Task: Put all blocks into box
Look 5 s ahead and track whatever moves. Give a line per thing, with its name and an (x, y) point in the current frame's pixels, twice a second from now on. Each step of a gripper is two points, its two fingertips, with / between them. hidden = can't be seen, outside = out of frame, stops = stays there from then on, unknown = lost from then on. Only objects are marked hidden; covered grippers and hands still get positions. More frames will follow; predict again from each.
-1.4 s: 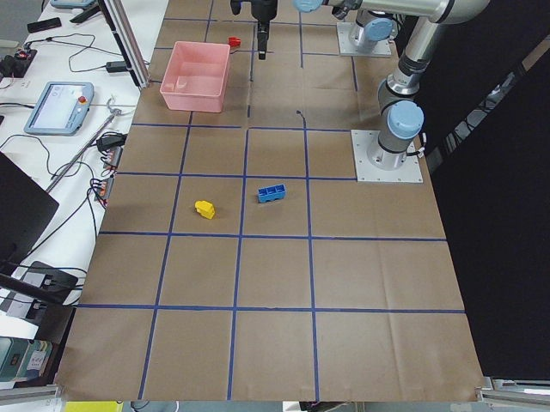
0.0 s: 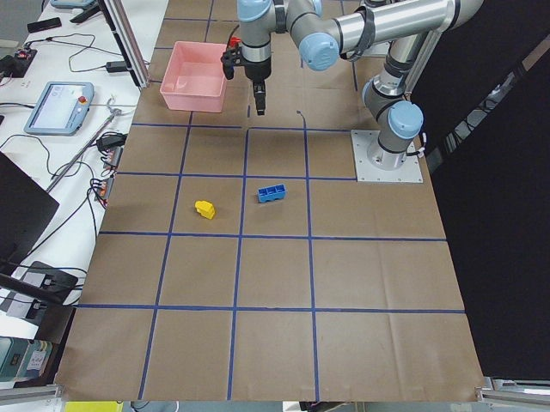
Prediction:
blue block: (272, 194) (272, 194) (272, 194) (272, 194) (268, 192) (250, 180) (233, 153) (217, 110) (208, 87) (211, 90) (214, 93)
robot's left gripper: (261, 113)/(259, 94) (269, 153)/(266, 133) (275, 180)/(272, 159) (280, 198)/(277, 177) (279, 203)/(276, 186) (266, 196)/(265, 188) (229, 152)/(232, 145) (209, 109)/(214, 104) (203, 83)/(210, 79) (199, 80)/(210, 76) (189, 94)/(206, 86)
robot's right gripper: outside outside outside outside (261, 2)/outside (267, 7)/(261, 2) (268, 10)/(263, 4) (265, 7)/(261, 2) outside outside outside

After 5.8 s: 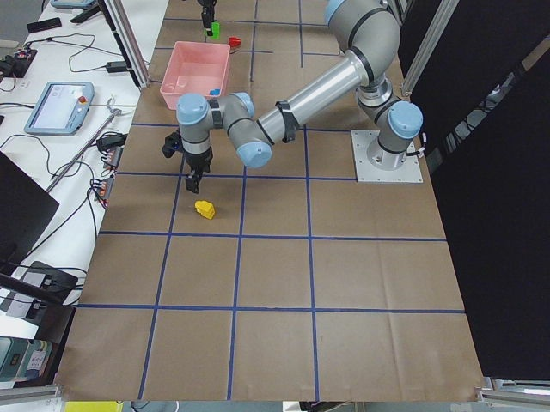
yellow block: (205, 209) (205, 209) (205, 209) (201, 190) (198, 161) (201, 106) (199, 81) (194, 86) (189, 91) stops
green block: (212, 30) (209, 53) (206, 76) stops
red block: (234, 41) (234, 41) (234, 41) (234, 41) (234, 41) hidden hidden hidden hidden (225, 31) (215, 20)
robot's left gripper: (197, 193)/(207, 174) (201, 218)/(213, 198) (201, 213)/(210, 200) (200, 208)/(205, 201) (194, 164)/(197, 157) (194, 94)/(196, 88) (203, 80)/(206, 75) (201, 74)/(209, 62) (217, 65)/(225, 51) (240, 61)/(245, 46) (253, 60)/(258, 44)
robot's right gripper: (211, 38)/(214, 30) (208, 61)/(211, 53) (207, 58)/(211, 48) (210, 37)/(214, 26) (220, 20)/(222, 10) (229, 30)/(227, 21) (231, 44)/(229, 35) (235, 46)/(234, 37) (236, 44)/(235, 39) (226, 30)/(225, 26) (214, 10)/(214, 6)

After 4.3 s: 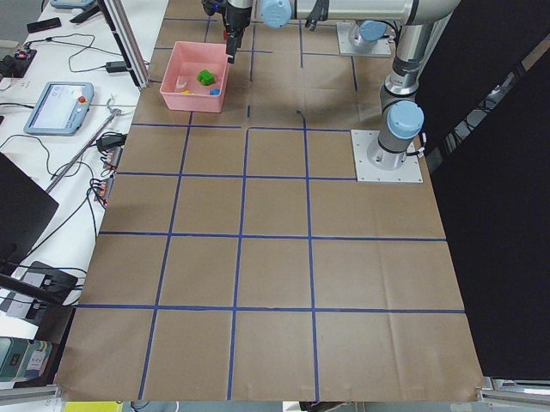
red block: (229, 35) (219, 24) (209, 14) (206, 40) (206, 53) (206, 52) (207, 53) (214, 65) (218, 71) stops
robot's left gripper: (231, 64)/(237, 49) (249, 59)/(254, 44) (254, 59)/(259, 43) stops
robot's right gripper: (231, 39)/(231, 35) (218, 14)/(218, 11) (210, 17)/(211, 14) (207, 50)/(210, 46) (206, 58)/(211, 49) (207, 55)/(210, 44) (209, 56)/(208, 44) (209, 57)/(206, 45) (210, 49)/(209, 36) (220, 18)/(220, 6) outside

